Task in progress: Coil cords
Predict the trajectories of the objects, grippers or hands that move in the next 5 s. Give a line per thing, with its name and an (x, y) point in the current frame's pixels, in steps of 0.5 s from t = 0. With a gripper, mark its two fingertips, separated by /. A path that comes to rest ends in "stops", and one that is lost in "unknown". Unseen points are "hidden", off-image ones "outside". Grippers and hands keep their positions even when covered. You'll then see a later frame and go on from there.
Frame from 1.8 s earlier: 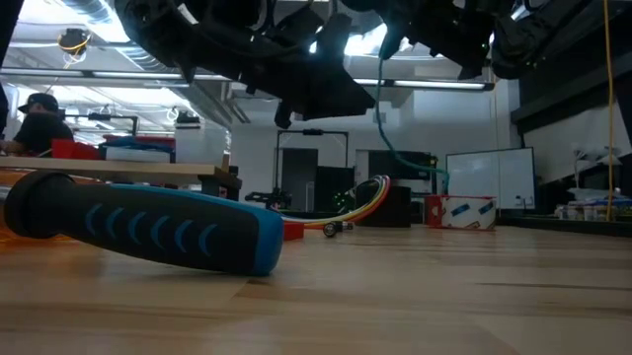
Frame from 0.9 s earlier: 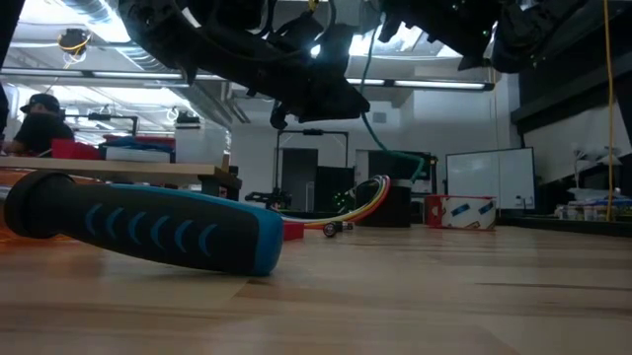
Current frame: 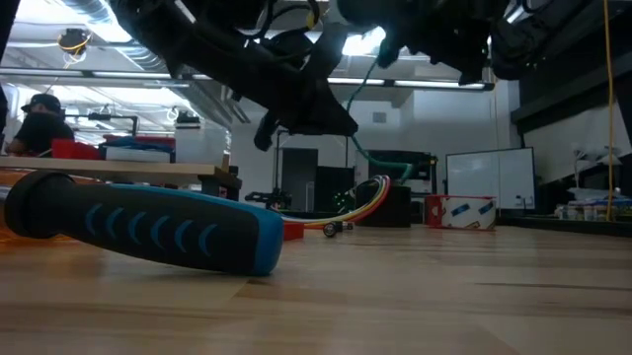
black spool: (355, 9) (363, 56) (370, 91) (375, 117) (380, 143) (375, 159) (359, 149) (344, 134) (335, 126) (326, 119) (321, 106)
green cord: (354, 136) (321, 123) (309, 124) (309, 135) (310, 146) (327, 139) (335, 112) (338, 92) (341, 87) (344, 81) (355, 99)
robot's left gripper: (354, 131)/(355, 131) (304, 134)/(304, 134) (302, 118)/(302, 118) (289, 132)/(289, 132) (286, 136)/(286, 136) (301, 125)/(301, 125) (323, 98)/(323, 98) (336, 81)/(336, 81) (351, 76)/(351, 76) (375, 76)/(375, 76) (364, 100)/(364, 100)
robot's right gripper: (367, 3)/(367, 3) (370, 47)/(370, 47) (371, 102)/(371, 102) (369, 117)/(369, 117) (381, 138)/(381, 138) (382, 153)/(382, 153) (365, 145)/(365, 145) (352, 121)/(352, 121) (348, 108)/(348, 108) (334, 113)/(334, 113) (330, 95)/(330, 95)

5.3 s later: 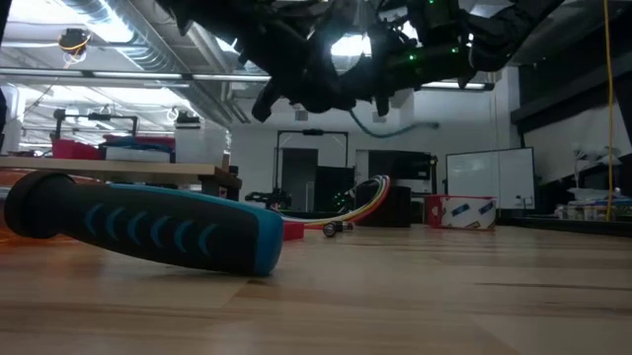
black spool: (318, 91) (338, 83) (360, 107) (364, 145) (352, 161) (341, 151) (332, 138) (326, 128) (323, 120) (320, 107) (316, 81)
green cord: (369, 129) (331, 148) (316, 160) (334, 167) (355, 164) (332, 161) (351, 138) (347, 115) (343, 99) (337, 90) (336, 79)
robot's left gripper: (354, 107)/(354, 107) (321, 132)/(321, 132) (310, 141)/(310, 141) (318, 145)/(318, 145) (321, 152)/(321, 152) (344, 127)/(346, 125) (349, 117)/(355, 110) (351, 111)/(358, 103) (352, 108)/(358, 101) (346, 109)/(346, 108) (360, 108)/(360, 108)
robot's right gripper: (327, 87)/(327, 87) (333, 69)/(333, 69) (368, 99)/(368, 99) (372, 143)/(372, 143) (360, 157)/(360, 157) (350, 146)/(350, 146) (342, 134)/(342, 134) (332, 117)/(332, 117) (336, 121)/(336, 121) (329, 105)/(329, 105) (324, 83)/(324, 83)

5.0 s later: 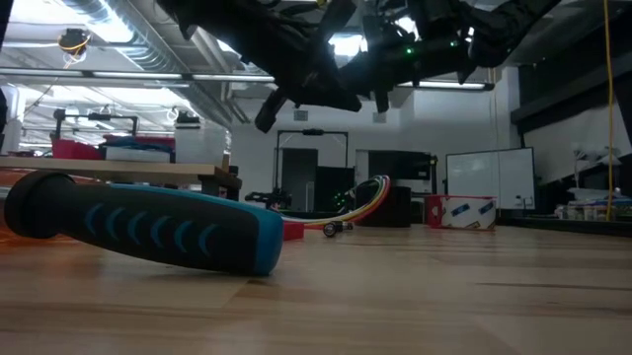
black spool: (316, 81) (319, 91) (331, 95) (339, 70) (347, 46) (346, 17) (347, 15) (349, 14) (350, 14) (348, 20) (344, 39)
green cord: (336, 79) (347, 82) (361, 90) (360, 97) (359, 105) (349, 133) (345, 139) (343, 144) stops
robot's left gripper: (360, 108)/(360, 108) (370, 93)/(370, 93) (310, 80)/(310, 80) (291, 81)/(291, 81) (299, 129)/(316, 125) (306, 135)/(321, 133) (323, 121)/(336, 120) (339, 112)/(352, 108) (338, 114)/(351, 111) (344, 115)/(347, 114) (322, 105)/(322, 105)
robot's right gripper: (324, 83)/(324, 83) (330, 91)/(330, 91) (340, 95)/(340, 95) (341, 86)/(341, 86) (351, 51)/(351, 51) (347, 25)/(347, 25) (343, 6)/(343, 6) (343, 6)/(343, 6) (343, 5)/(343, 5) (343, 5)/(343, 5) (349, 31)/(349, 31)

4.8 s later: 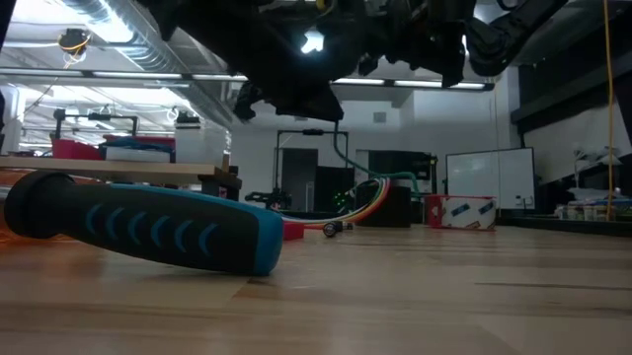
black spool: (347, 26) (340, 59) (333, 93) (326, 127) (316, 102) (313, 84) (312, 54) (314, 46) (312, 46) (309, 48) (316, 68)
green cord: (342, 151) (348, 143) (355, 134) (361, 126) (379, 127) (371, 134) (331, 139) (308, 115) (295, 122) (292, 126) (284, 133)
robot's left gripper: (340, 115)/(341, 115) (291, 102)/(291, 102) (288, 120)/(288, 120) (327, 97)/(327, 97) (352, 93)/(352, 93) (350, 100)/(350, 100) (326, 102)/(326, 102) (326, 102)/(331, 101) (324, 106)/(327, 106) (318, 110)/(320, 110) (297, 127)/(297, 127)
robot's right gripper: (343, 18)/(343, 18) (355, 49)/(355, 49) (345, 106)/(345, 106) (336, 122)/(336, 122) (327, 99)/(327, 99) (323, 84)/(323, 84) (316, 64)/(316, 64) (315, 45)/(315, 45) (315, 43)/(315, 43) (316, 46)/(316, 46) (326, 58)/(326, 58)

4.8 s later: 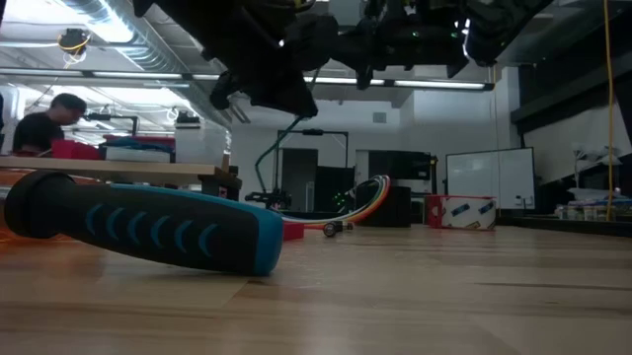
black spool: (308, 48) (327, 96) (337, 131) (333, 136) (327, 130) (322, 122) (315, 106) (306, 74) (302, 57) (299, 52) (298, 28)
green cord: (290, 127) (275, 141) (268, 152) (279, 145) (295, 115) (299, 94) (294, 89) (296, 78) (298, 61) (300, 50) (313, 25)
robot's left gripper: (315, 112)/(315, 112) (290, 122)/(290, 122) (297, 147)/(297, 147) (315, 138)/(317, 137) (327, 126)/(330, 124) (342, 107)/(344, 105) (347, 98)/(348, 98) (350, 91)/(351, 91) (352, 88)/(352, 88) (349, 89)/(349, 88) (340, 104)/(340, 104)
robot's right gripper: (317, 46)/(317, 46) (343, 102)/(343, 102) (340, 128)/(340, 128) (341, 129)/(341, 129) (338, 125)/(338, 125) (333, 116)/(333, 116) (326, 101)/(326, 101) (318, 72)/(318, 72) (316, 51)/(316, 51) (314, 42)/(314, 42) (312, 21)/(312, 21)

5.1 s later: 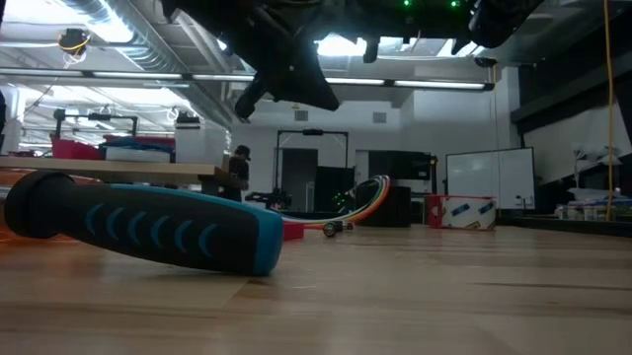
black spool: (298, 23) (301, 14) (313, 21) (338, 15) (402, 10) (435, 43) (439, 48) (439, 39) (441, 22) (441, 16) (441, 15)
green cord: (316, 20) (331, 12) (361, 43) (396, 53) (476, 25) (517, 69) (519, 85) (515, 81) (508, 65) (507, 60) (507, 59)
robot's left gripper: (337, 107)/(337, 107) (312, 136)/(312, 136) (270, 153)/(270, 153) (230, 137)/(230, 137) (240, 141)/(240, 141) (313, 100)/(313, 100) (364, 93)/(364, 93) (427, 81)/(436, 72) (457, 108)/(470, 103) (469, 90)/(483, 85) (479, 94)/(493, 89)
robot's right gripper: (312, 15)/(312, 15) (314, 8)/(314, 8) (320, 27)/(320, 27) (340, 25)/(340, 25) (409, 3)/(409, 3) (445, 54)/(445, 54) (445, 52)/(445, 52) (444, 49)/(444, 50) (446, 25)/(446, 25) stops

